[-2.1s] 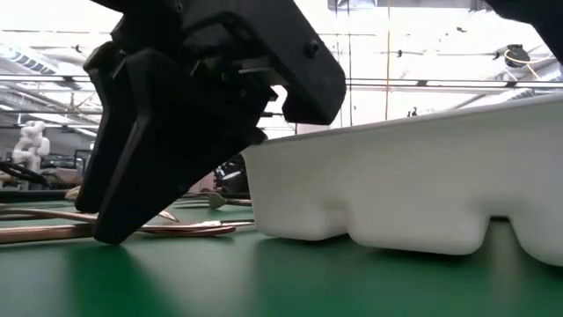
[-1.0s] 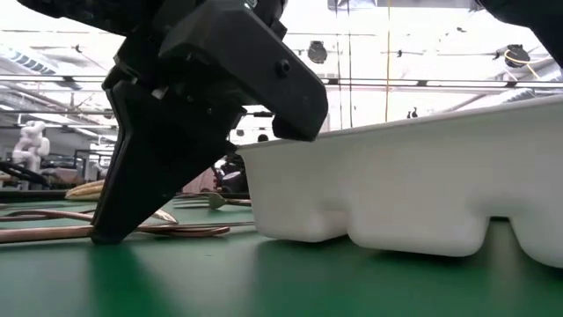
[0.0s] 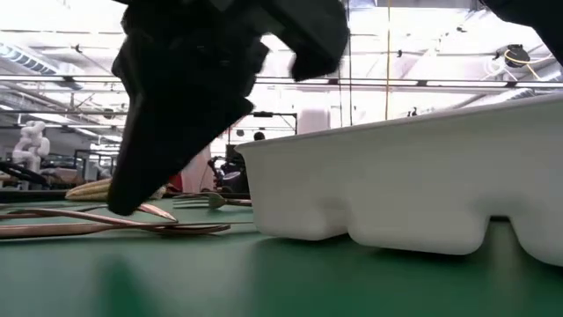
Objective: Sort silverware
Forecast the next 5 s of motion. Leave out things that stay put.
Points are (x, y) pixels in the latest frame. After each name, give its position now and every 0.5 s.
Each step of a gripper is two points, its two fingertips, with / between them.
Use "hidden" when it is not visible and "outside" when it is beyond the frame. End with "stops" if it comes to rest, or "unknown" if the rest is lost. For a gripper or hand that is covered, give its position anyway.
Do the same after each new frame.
copper table knife: (114, 229) (114, 229) (114, 231) (114, 231) (114, 231) (114, 232) (118, 228) (133, 210) (151, 177) (225, 115) hidden
robot's right gripper: (121, 203)/(119, 200) (97, 193)/(94, 177) (84, 270)/(82, 247) outside/(131, 297) outside/(148, 311) (149, 313)/(149, 312) (139, 263)/(139, 263) (152, 217)/(152, 217) (159, 155)/(159, 155) (238, 113)/(238, 113) (347, 13)/(347, 13)

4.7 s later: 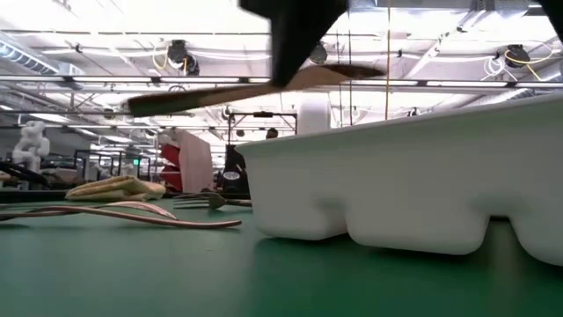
copper table knife: (255, 90) hidden (440, 85) (440, 99) hidden hidden hidden hidden hidden hidden hidden
white cutlery tray: (421, 180) (421, 180) (421, 180) (421, 180) (422, 181) (430, 182) (435, 182) stops
robot's left gripper: outside outside outside outside outside outside outside outside outside outside (244, 77)/(245, 76)
robot's right gripper: (279, 85)/(279, 85) outside (461, 85)/(461, 85) (454, 105)/(454, 105) (468, 187)/(468, 187) (490, 171)/(458, 162) (449, 89)/(440, 90) (486, 152)/(482, 152) (468, 182)/(466, 181) (425, 89)/(424, 90) outside

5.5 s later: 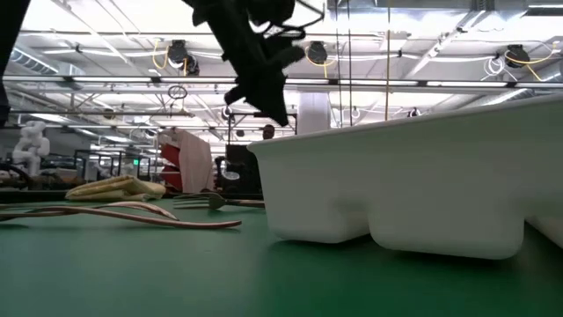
slim metal utensil: (220, 195) (220, 195) (220, 195) (220, 195) (220, 195) (238, 201) (283, 95) (328, 25) (383, 45) (416, 87) hidden
robot's left gripper: (283, 124)/(284, 123) (270, 144)/(271, 144) (287, 151)/(295, 146) (259, 171)/(272, 169) (244, 207)/(255, 208) (249, 210)/(252, 210) (299, 94)/(300, 92) outside/(333, 3) (404, 57)/(398, 63) (431, 106)/(423, 112) (439, 144)/(430, 152)

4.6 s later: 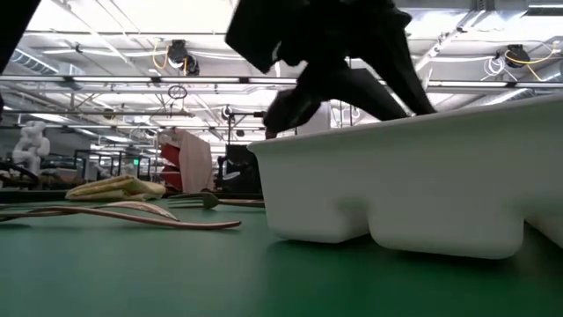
robot's left gripper: (427, 121)/(420, 127) (445, 140)/(429, 152) (485, 87)/(462, 111) (287, 83)/(290, 82) (268, 151)/(274, 150) (275, 178)/(281, 178) (273, 185)/(280, 185) (267, 200)/(272, 200) (271, 201)/(271, 201) (286, 155)/(286, 155) (328, 79)/(328, 79)

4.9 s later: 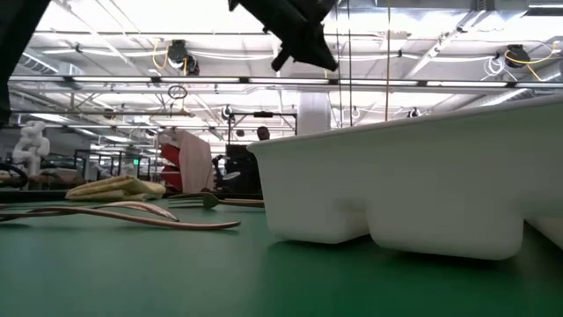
copper spoon: hidden hidden hidden hidden hidden hidden hidden hidden hidden (343, 127) (440, 58)
robot's left gripper: (334, 68)/(334, 68) (293, 97)/(295, 95) (242, 7)/(243, 5) (207, 30)/(208, 29) (200, 36)/(201, 35) (198, 38)/(199, 37) (198, 38)/(199, 37) (198, 38)/(199, 37) (199, 38)/(199, 37) (199, 35)/(199, 34) (200, 23)/(201, 22)
robot's right gripper: outside (443, 6)/(460, 19) (386, 84)/(403, 89) (394, 146)/(398, 148) (345, 172)/(343, 172) (334, 199)/(331, 198) (330, 205)/(328, 203) (338, 215)/(336, 213) (335, 211)/(335, 211) (330, 154)/(330, 154) (425, 56)/(425, 56)

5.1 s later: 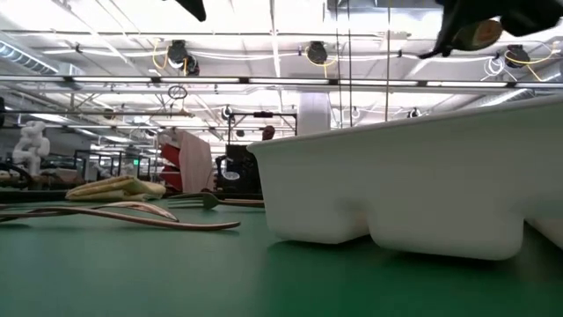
copper spoon: (464, 41) (494, 37) hidden hidden hidden hidden hidden hidden hidden hidden hidden
robot's left gripper: (204, 20)/(204, 19) (208, 18)/(209, 16) (208, 15)/(208, 14) (207, 15)/(207, 13) (207, 15)/(207, 13) (200, 18)/(199, 16) outside outside outside stops
robot's right gripper: (438, 54)/(438, 54) (444, 60)/(444, 60) outside (537, 149)/(538, 149) (537, 192)/(537, 191) (491, 161)/(546, 158) (315, 42)/(335, 50) (214, 91)/(230, 107) (101, 120)/(131, 136) (60, 160)/(96, 166) (58, 205)/(95, 202)

